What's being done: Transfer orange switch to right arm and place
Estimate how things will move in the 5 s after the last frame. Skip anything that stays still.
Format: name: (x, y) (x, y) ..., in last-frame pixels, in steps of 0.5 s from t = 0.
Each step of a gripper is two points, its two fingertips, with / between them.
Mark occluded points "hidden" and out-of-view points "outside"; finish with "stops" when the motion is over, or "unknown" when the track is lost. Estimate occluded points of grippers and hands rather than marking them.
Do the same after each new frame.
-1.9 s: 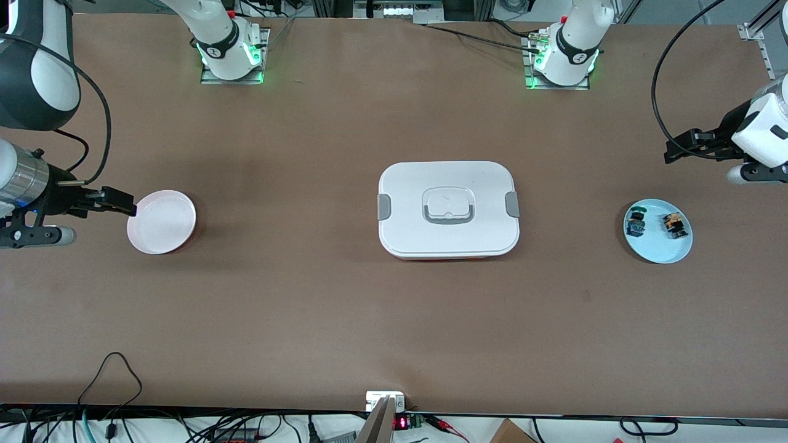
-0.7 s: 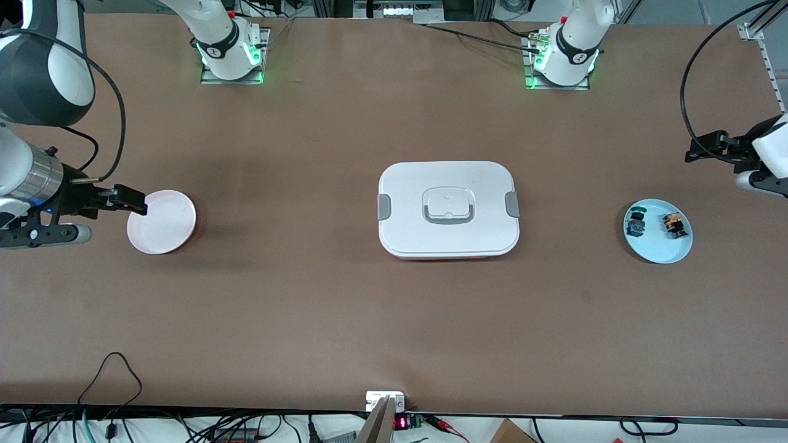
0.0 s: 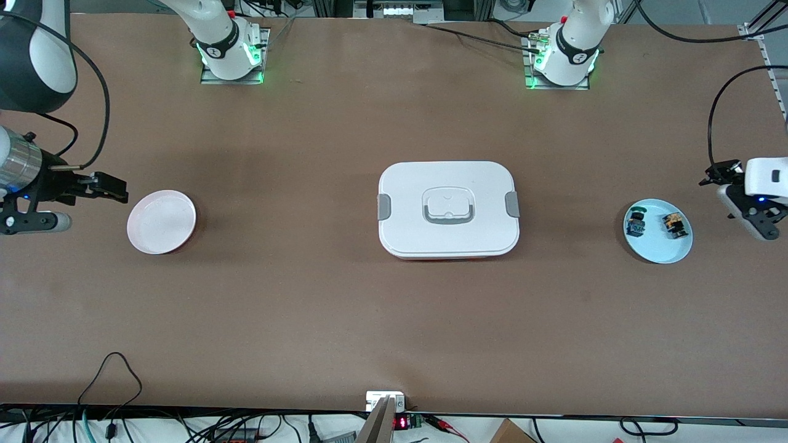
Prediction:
orange switch: (675, 225) (675, 225) (675, 225) (675, 225) (675, 225) (675, 225) (675, 225) (675, 225) (684, 229) (672, 221) (631, 193)
robot's left gripper: (701, 185)/(727, 216) (685, 205)/(702, 236) (679, 210)/(693, 239) (674, 214)/(688, 243) (672, 214)/(685, 243) (671, 214)/(684, 242) (668, 220)/(678, 241) (668, 220)/(677, 242) (675, 223)/(683, 246) (676, 212)/(681, 238) (628, 179)/(626, 208)
robot's right gripper: (75, 200)/(123, 198) (63, 190)/(110, 190) (63, 190)/(109, 189) (61, 190)/(107, 188) (61, 190)/(107, 188) (62, 191)/(108, 189) (62, 191)/(108, 189) (61, 191)/(108, 189) (52, 189)/(98, 188) (60, 190)/(106, 189) (58, 187)/(105, 186)

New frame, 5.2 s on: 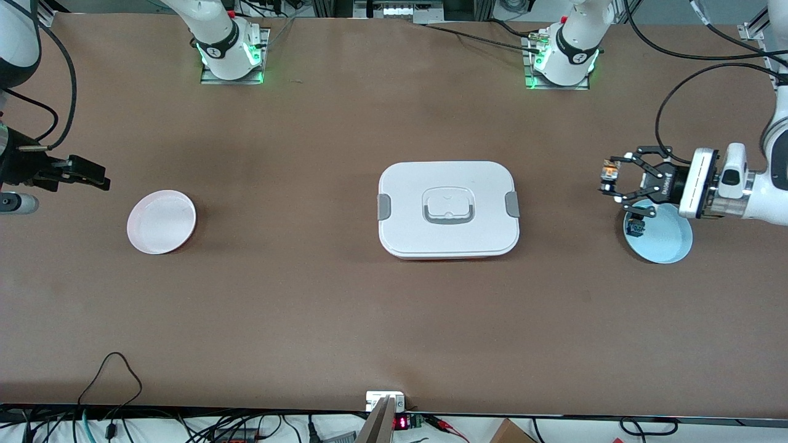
orange switch: (609, 177) (543, 154) (481, 139) (472, 137) (464, 134) stops
robot's left gripper: (609, 161)/(602, 191) (547, 134)/(538, 167) (479, 120)/(474, 154) (464, 118)/(463, 153) stops
robot's right gripper: (58, 187)/(106, 186) (77, 183)/(117, 182) (117, 175)/(143, 171) (178, 171)/(185, 162) (241, 166)/(237, 161) (315, 147)/(316, 137) (362, 129)/(364, 118) (407, 135)/(410, 124) (430, 138)/(434, 122) (436, 143)/(442, 123) (454, 143)/(462, 122)

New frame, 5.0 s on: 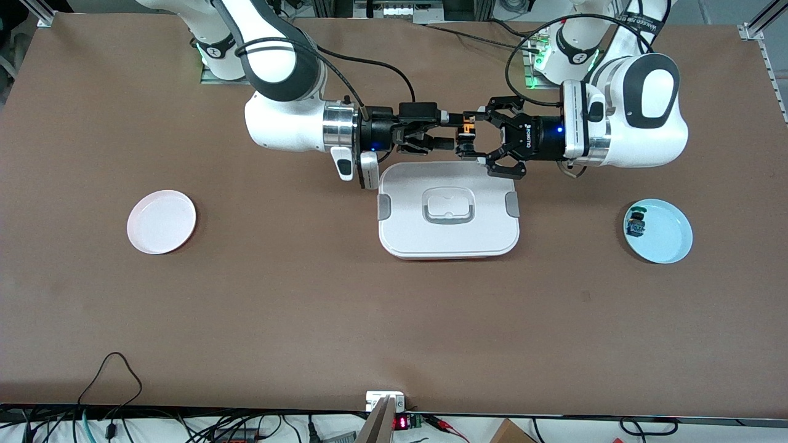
orange switch: (465, 135) (465, 135) (465, 135) (465, 135) (465, 135) (459, 138) (424, 154) (370, 164) (298, 168) (244, 170) (201, 174)
robot's left gripper: (462, 118)/(462, 153) (462, 118)/(462, 153) (462, 118)/(462, 153) (462, 118)/(462, 154) (463, 118)/(462, 153) (485, 117)/(486, 165) (552, 129)/(553, 177) (581, 120)/(575, 167) (575, 131)/(564, 176) (614, 142)/(616, 186) (665, 186)/(693, 225)
robot's right gripper: (454, 143)/(462, 121) (461, 140)/(469, 120) (465, 137)/(474, 117) (470, 138)/(476, 127) (472, 136)/(476, 127) (471, 136)/(476, 127) (451, 147)/(456, 137) (372, 170)/(373, 161) (299, 170)/(301, 161) (243, 170)/(250, 161) (190, 174)/(199, 163)

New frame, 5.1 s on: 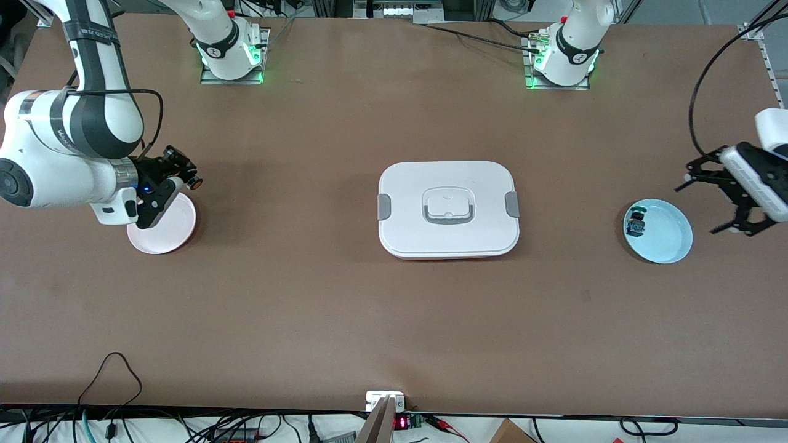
orange switch: (190, 176) (158, 196) (149, 212) (150, 218) (155, 217) (159, 217) stops
robot's left gripper: (681, 193)/(714, 231) (722, 189)/(769, 226) (720, 171)/(770, 196) (685, 174)/(735, 181) (681, 169)/(731, 172) stops
robot's right gripper: (181, 179)/(190, 167) (149, 205)/(155, 191) (142, 223)/(145, 208) (146, 226)/(148, 213) (152, 220)/(154, 207) (155, 221)/(158, 209) (157, 229)/(161, 207) (142, 243)/(152, 211) (107, 241)/(132, 208) (101, 229)/(137, 205) (136, 199)/(174, 190)

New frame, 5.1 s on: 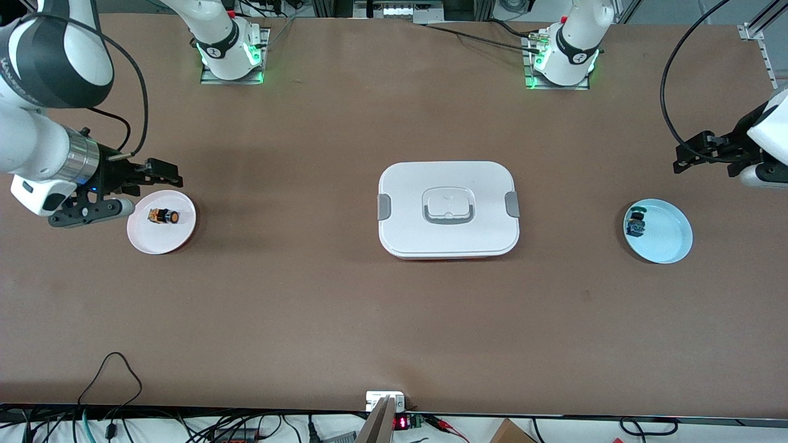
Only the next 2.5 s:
robot's right gripper: (138, 192)/(177, 183) (89, 187)/(132, 186) (67, 156)/(113, 157) (76, 147)/(122, 147) (71, 147)/(118, 146) (59, 146)/(107, 145)

